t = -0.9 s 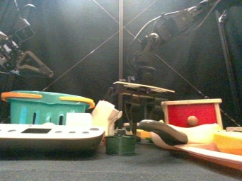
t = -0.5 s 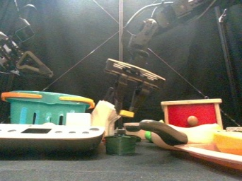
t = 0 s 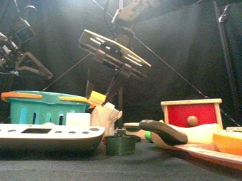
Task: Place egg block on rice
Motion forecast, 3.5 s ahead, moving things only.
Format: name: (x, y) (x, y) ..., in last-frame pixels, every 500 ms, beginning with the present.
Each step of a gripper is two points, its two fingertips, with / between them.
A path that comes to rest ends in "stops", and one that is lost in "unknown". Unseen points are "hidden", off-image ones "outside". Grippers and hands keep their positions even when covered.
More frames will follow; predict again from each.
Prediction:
yellow egg block: (97, 98) (88, 101) (87, 105) (84, 108) stops
right gripper: (88, 98)/(104, 104) (78, 100)/(94, 108) (77, 106)/(93, 114) (75, 108)/(92, 115) (74, 109)/(93, 115) (74, 105)/(96, 114) (77, 103)/(95, 110) (79, 102)/(94, 107)

